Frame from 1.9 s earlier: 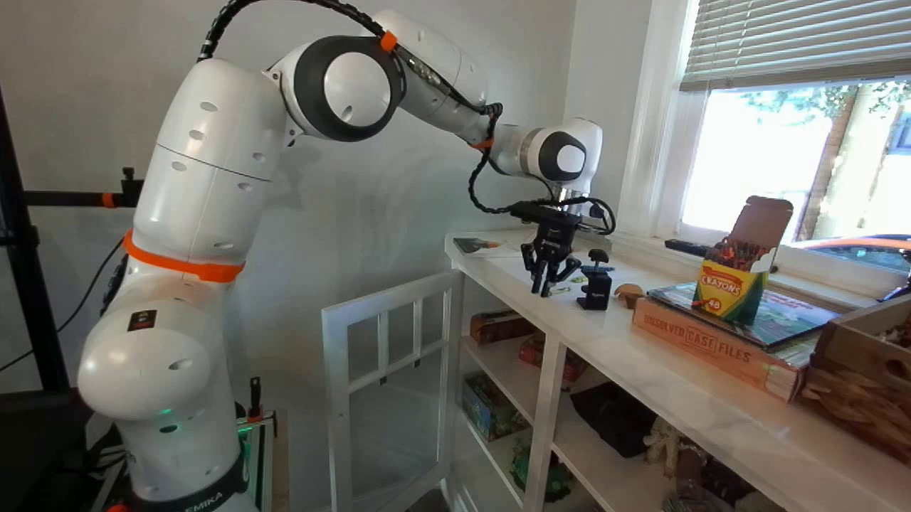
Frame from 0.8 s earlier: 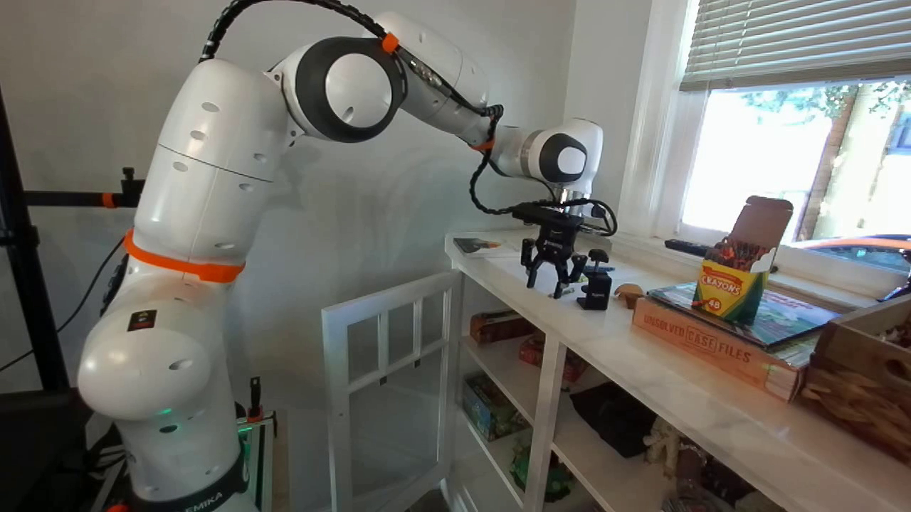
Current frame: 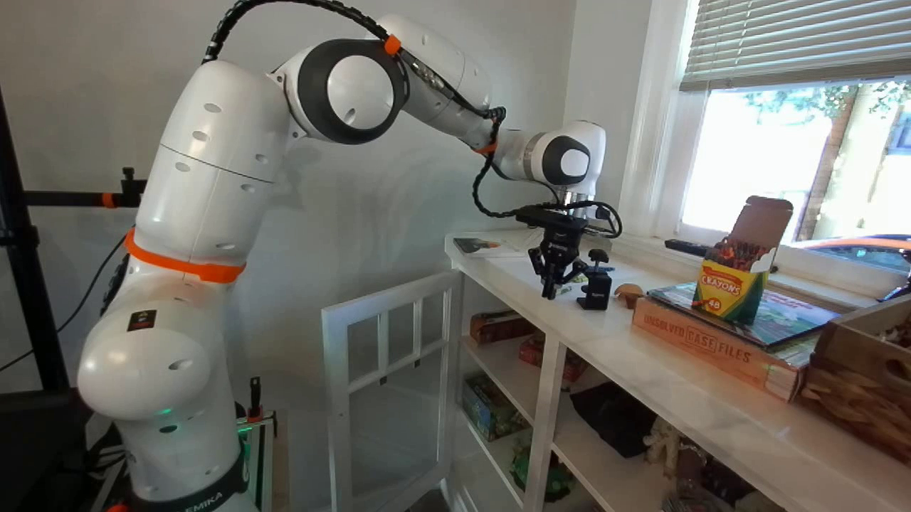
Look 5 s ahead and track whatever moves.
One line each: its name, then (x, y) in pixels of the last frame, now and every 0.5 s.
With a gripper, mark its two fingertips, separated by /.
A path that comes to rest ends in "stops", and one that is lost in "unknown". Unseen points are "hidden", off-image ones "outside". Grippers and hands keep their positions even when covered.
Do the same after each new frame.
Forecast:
yellow-green crayon: (561, 292) (548, 277) (539, 256) (555, 251) (579, 249) (604, 247) (637, 243) (652, 242) (671, 239) (690, 236) (706, 234)
gripper: (551, 300)/(548, 298) (539, 286)/(536, 285) (533, 260)/(529, 259) (551, 254)/(546, 253) (575, 249)/(570, 248) (610, 245)/(604, 244) (656, 233)/(650, 234) (670, 231)/(665, 232) (680, 229)/(675, 230) (713, 219)/(708, 220) (733, 212)/(728, 214)

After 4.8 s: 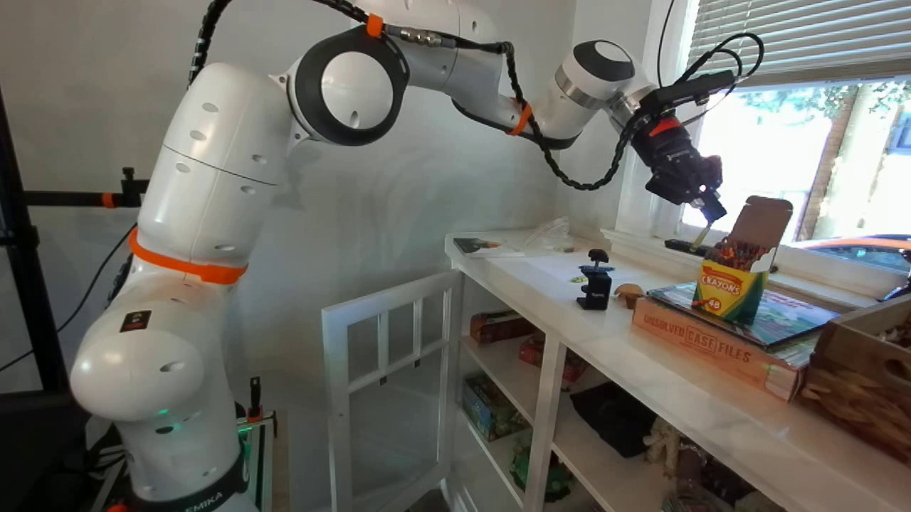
yellow-green crayon: (702, 235) (712, 234) (722, 233) (723, 237) (722, 241) (723, 243) (726, 243) (725, 239) (723, 245) stops
gripper: (724, 217)/(720, 218) (742, 208)/(738, 210) (747, 211)/(743, 213) (745, 214)/(742, 216) (742, 220)/(738, 222) (743, 222)/(740, 224) (751, 221)/(748, 223) (748, 217)/(745, 219) (743, 221)/(741, 224) (740, 223)/(738, 225) (736, 225)/(734, 227)

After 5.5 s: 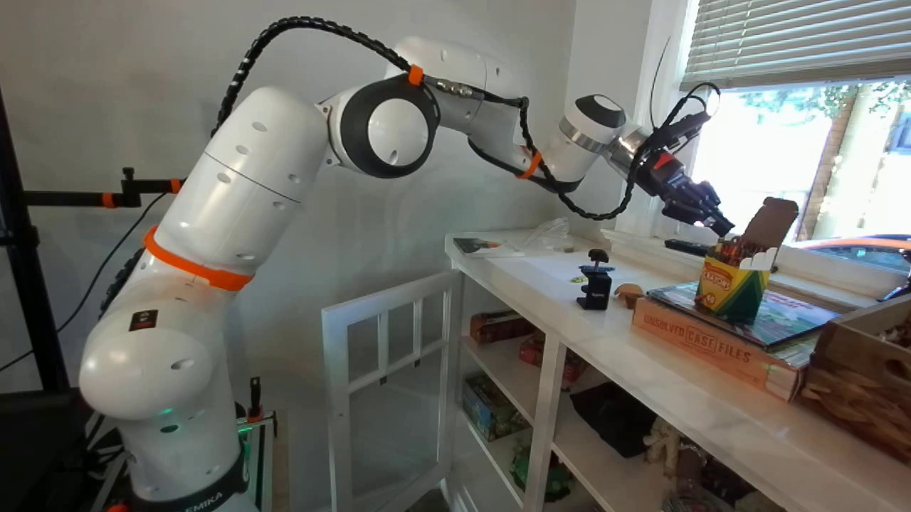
gripper: (733, 229)/(730, 231) (731, 233)/(729, 235) (728, 236)/(726, 237) (726, 240)/(724, 241) (725, 243)/(723, 244) (727, 239)/(717, 247) (720, 219)/(694, 236) (683, 221)/(642, 231) (658, 214)/(608, 220) (642, 206)/(593, 211) (639, 204)/(593, 208)

